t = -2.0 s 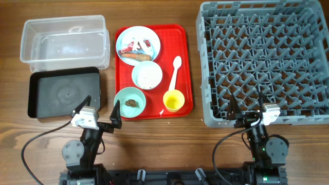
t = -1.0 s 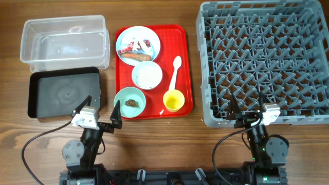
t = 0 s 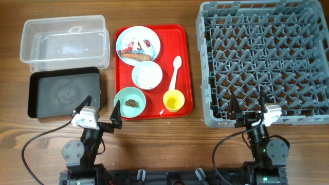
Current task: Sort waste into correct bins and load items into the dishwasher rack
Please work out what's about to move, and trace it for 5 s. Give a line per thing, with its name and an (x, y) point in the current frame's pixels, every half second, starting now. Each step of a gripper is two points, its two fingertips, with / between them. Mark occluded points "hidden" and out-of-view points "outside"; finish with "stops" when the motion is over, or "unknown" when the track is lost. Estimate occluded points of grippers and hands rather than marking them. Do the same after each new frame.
red candy wrapper: (134, 47) (134, 47) (134, 47) (134, 47) (134, 47) (134, 47) (134, 47) (134, 47) hidden hidden (69, 45)
crumpled white napkin: (145, 46) (145, 46) (145, 46) (145, 46) (145, 46) (145, 46) (145, 46) (141, 44) (124, 30) (107, 17) (83, 42)
robot's left gripper: (91, 96)/(118, 101) (90, 95)/(117, 99) (85, 81)/(112, 84) (91, 37)/(119, 37) (123, 32)/(147, 33) (133, 30)/(154, 26) (133, 44)/(150, 37) (138, 46)/(143, 43) (142, 44)/(142, 44) (99, 11)/(99, 11) (64, 41)/(80, 25)
robot's right gripper: (233, 94)/(260, 91) (235, 93)/(263, 90) (240, 81)/(272, 77) (240, 72)/(270, 69) (229, 75)/(255, 74) (228, 76)/(253, 77) (226, 77)/(251, 78) (224, 78)/(248, 80) stops

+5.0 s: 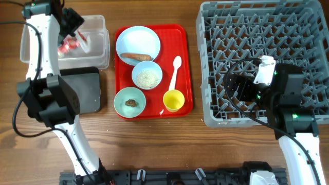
carrot: (136, 57) (136, 57) (136, 57) (136, 57) (137, 55) (140, 46) (65, 44) (60, 87) (64, 97) (63, 97) hidden
robot's left gripper: (64, 41)/(80, 25) (72, 36)/(91, 23) (126, 32)/(149, 31) (133, 57)/(143, 47) (139, 54)/(141, 51) (139, 42)/(140, 41) (59, 44)/(61, 42) (57, 91)/(58, 85) (67, 106)/(69, 95) (58, 76)/(69, 59) (114, 43)/(134, 39)

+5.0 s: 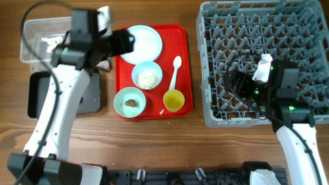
robot's left gripper: (114, 43)/(134, 39) (128, 57)/(148, 60) (132, 65)/(147, 68) (129, 64)/(144, 66) (120, 56)/(136, 56) (109, 54)/(125, 49) (114, 55)/(129, 51) (152, 71)/(166, 72) (157, 77)/(170, 80) (159, 78)/(167, 80) (161, 75)/(167, 77)
robot's right gripper: (223, 75)/(246, 81) (223, 76)/(245, 81) (223, 77)/(245, 83) (213, 66)/(234, 68) (179, 50)/(202, 51) (159, 51)/(182, 53) (163, 48)/(183, 51) (195, 41)/(215, 49) (194, 44)/(215, 52) stops

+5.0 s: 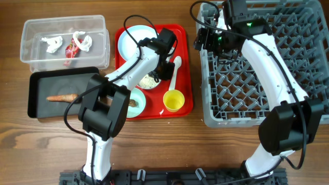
light blue bowl: (147, 75) (147, 71) (146, 73) (124, 67) (81, 80) (73, 86) (67, 86) (58, 82) (58, 80) (72, 72) (101, 62)
white rice: (148, 79) (147, 76) (146, 77) (122, 70) (79, 84) (70, 95) (66, 104) (61, 107) stops
robot's left gripper: (161, 75)/(167, 77) (162, 74)/(163, 74) (161, 77)/(161, 77) (136, 62)/(136, 62) (88, 70)/(88, 70) (82, 79)/(82, 79) (65, 80)/(65, 80) (51, 76)/(51, 76) (49, 74)/(49, 74) (60, 69)/(59, 69) (131, 56)/(131, 56)

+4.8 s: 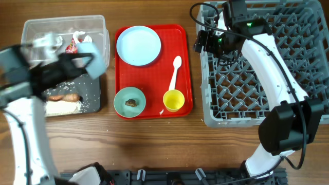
light blue bowl: (92, 60) (114, 66) (135, 72) (148, 76) stops
mint green bowl: (130, 102) (130, 102) (130, 102) (130, 102) (130, 102) (130, 103) (120, 100) (93, 88) (74, 80) (71, 78) (83, 77)
brown food scrap: (131, 103) (131, 103) (131, 103) (131, 103) hidden hidden hidden hidden hidden hidden (89, 89)
robot's left gripper: (96, 55)/(96, 55) (159, 66)/(159, 66) (157, 73)/(161, 74) (140, 82)/(149, 82) (143, 103)/(151, 104) (146, 105)/(147, 105) (142, 88)/(142, 88) (93, 76)/(93, 76) (68, 70)/(68, 70) (64, 70)/(64, 70) (64, 69)/(64, 68)

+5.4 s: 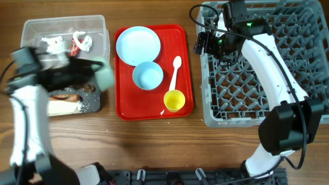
mint green bowl: (102, 73) (132, 100) (138, 102) stops
yellow cup: (174, 101) (174, 101) (174, 101) (174, 101) (174, 100) (170, 86) (163, 63) (158, 44) (154, 43) (149, 41) (148, 40)
robot's left gripper: (104, 65)/(104, 65) (147, 97)/(147, 97) (150, 103)/(155, 103) (149, 84)/(162, 83) (161, 96)/(170, 97) (171, 98)/(171, 98) (157, 66)/(157, 65) (150, 47)/(150, 47) (147, 46)/(147, 46) (141, 43)/(141, 43) (141, 43)/(141, 43)
robot's right gripper: (194, 50)/(217, 56) (195, 49)/(217, 56) (195, 50)/(217, 56) (195, 50)/(217, 56) (195, 50)/(217, 56) (194, 50)/(217, 56) (189, 37)/(203, 42) (174, 36)/(175, 32) (165, 42)/(164, 37) (155, 46)/(155, 39) (144, 46)/(145, 36)

